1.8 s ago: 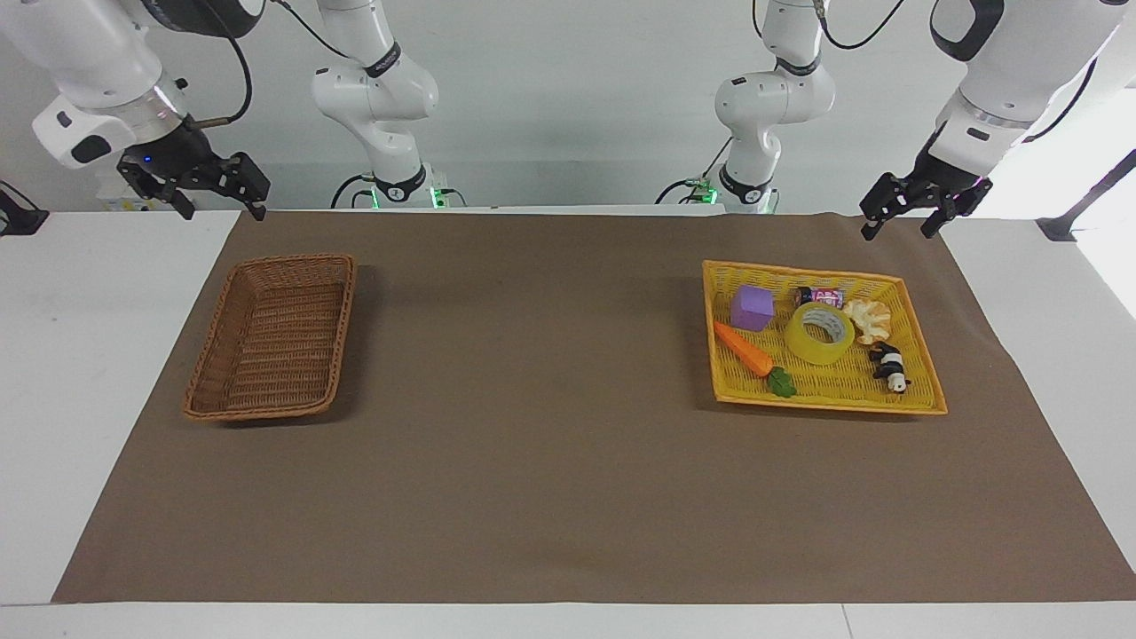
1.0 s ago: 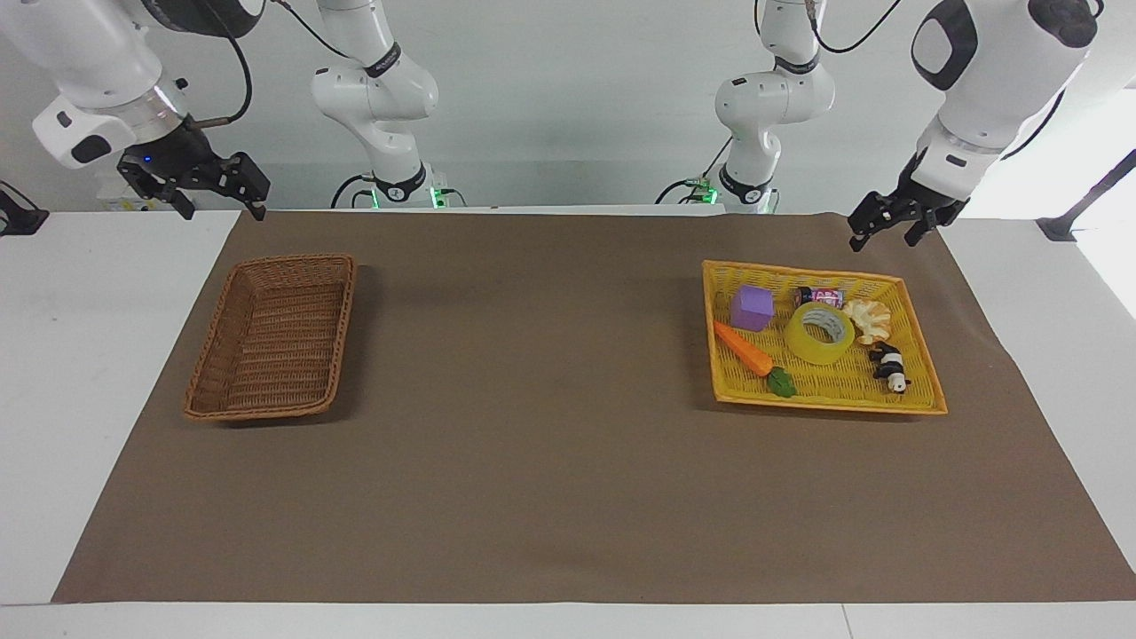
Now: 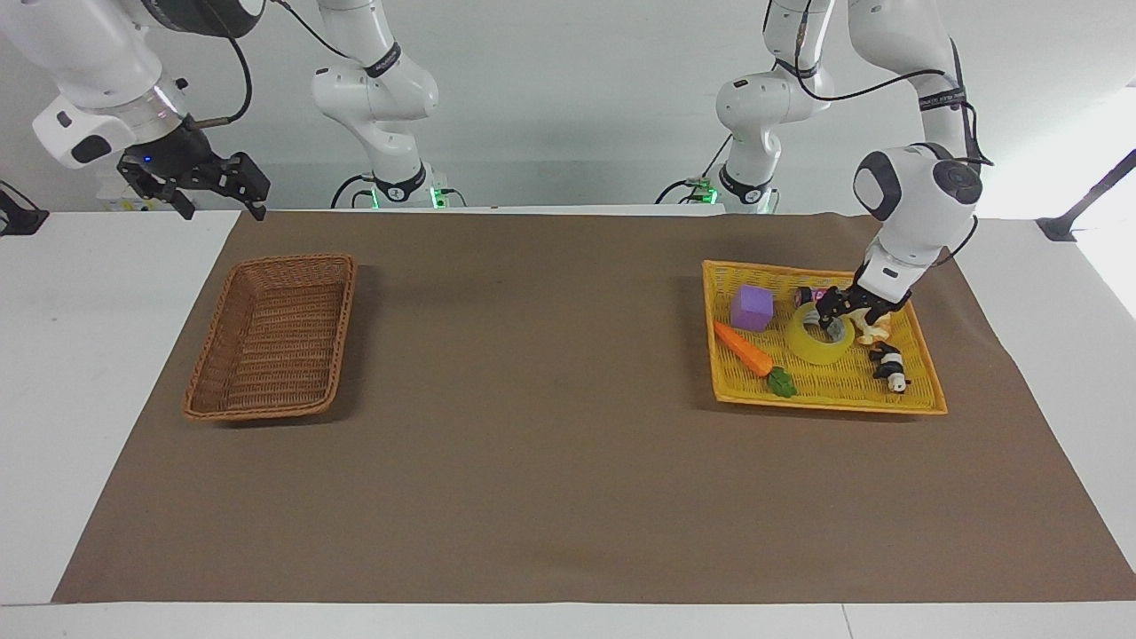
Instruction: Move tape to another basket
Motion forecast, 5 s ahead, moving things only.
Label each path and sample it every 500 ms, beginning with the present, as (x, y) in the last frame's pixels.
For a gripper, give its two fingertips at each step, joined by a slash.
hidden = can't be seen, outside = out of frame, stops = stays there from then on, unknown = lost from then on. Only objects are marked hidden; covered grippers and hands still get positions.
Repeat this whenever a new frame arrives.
yellow tape roll: (820, 332) (820, 332) (825, 334) (820, 337) (732, 332) (604, 321) (592, 315) (596, 307) (602, 302) stops
robot's left gripper: (825, 327)/(868, 323) (822, 336)/(864, 332) (825, 343)/(850, 342) (868, 336)/(878, 335) (716, 350)/(727, 349) (618, 335)/(629, 335) (604, 330)/(614, 330) (604, 323)/(615, 324) (616, 314)/(627, 315) stops
robot's right gripper: (192, 214)/(259, 215) (192, 214)/(259, 215) (192, 214)/(259, 215) (192, 214)/(259, 215) (192, 214)/(259, 215) (192, 214)/(259, 215) (194, 215)/(261, 216) (286, 228)/(339, 206) (398, 253)/(433, 217) (483, 276)/(513, 238) (532, 314)/(562, 282)

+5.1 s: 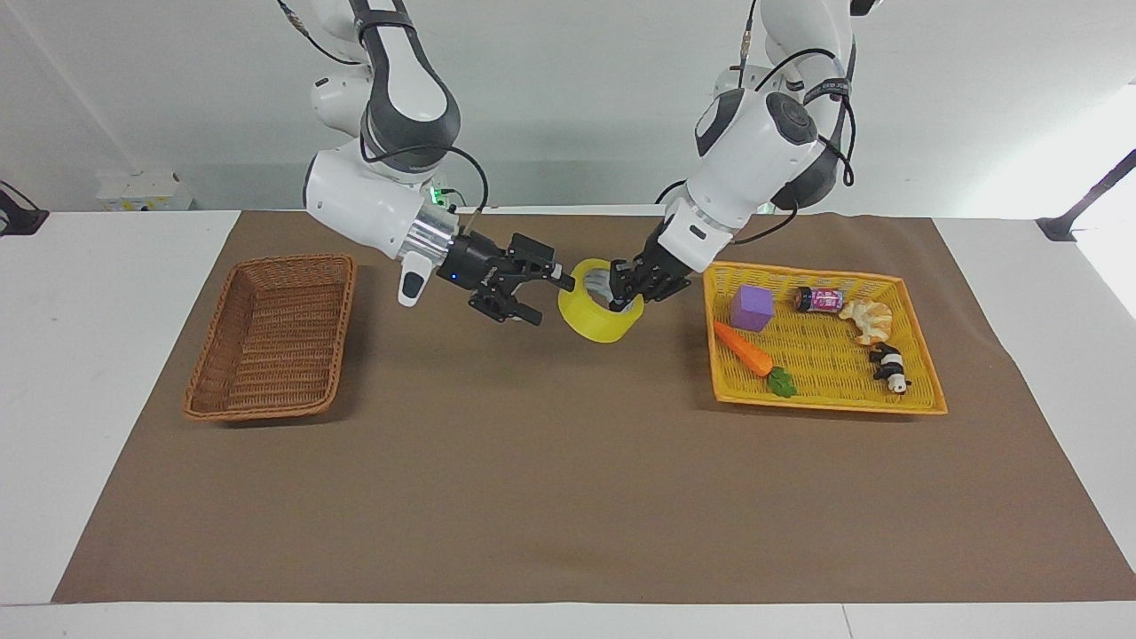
yellow tape roll: (602, 300) (602, 300) (602, 300) (600, 295) (593, 296) (563, 295) (391, 290) (306, 292) (291, 305) (297, 315) (292, 321)
robot's left gripper: (614, 313)/(625, 313) (614, 313)/(625, 313) (614, 312)/(625, 312) (614, 308)/(624, 309) (608, 297)/(634, 299) (699, 272)/(741, 267) (854, 299)/(887, 278) (854, 273)/(904, 266) (860, 266)/(913, 262) (883, 268)/(933, 262) (881, 268)/(935, 261)
robot's right gripper: (541, 319)/(572, 288) (557, 312)/(588, 285) (569, 308)/(593, 288) (574, 302)/(593, 285) (568, 302)/(586, 286) (526, 303)/(540, 285) (371, 296)/(381, 279) (278, 294)/(285, 279) (270, 309)/(277, 296) (278, 320)/(287, 307) (250, 323)/(269, 300)

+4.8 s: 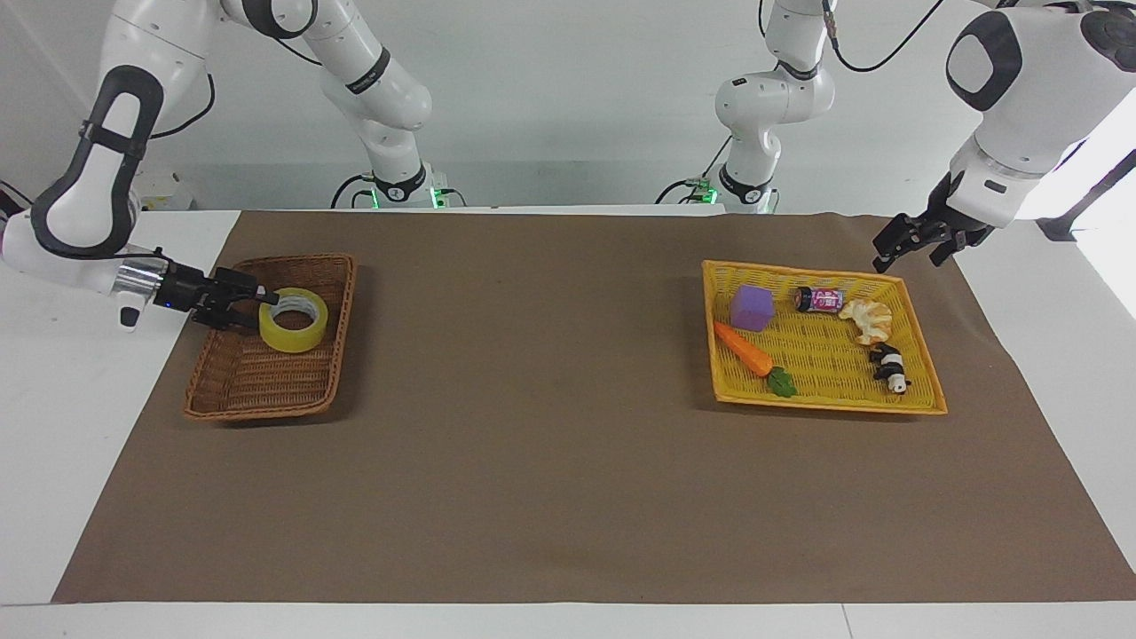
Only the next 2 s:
robot's right gripper: (262, 323)/(278, 302) (216, 319)/(251, 293) (183, 275)/(235, 261) (181, 216)/(246, 210) (189, 210)/(255, 208)

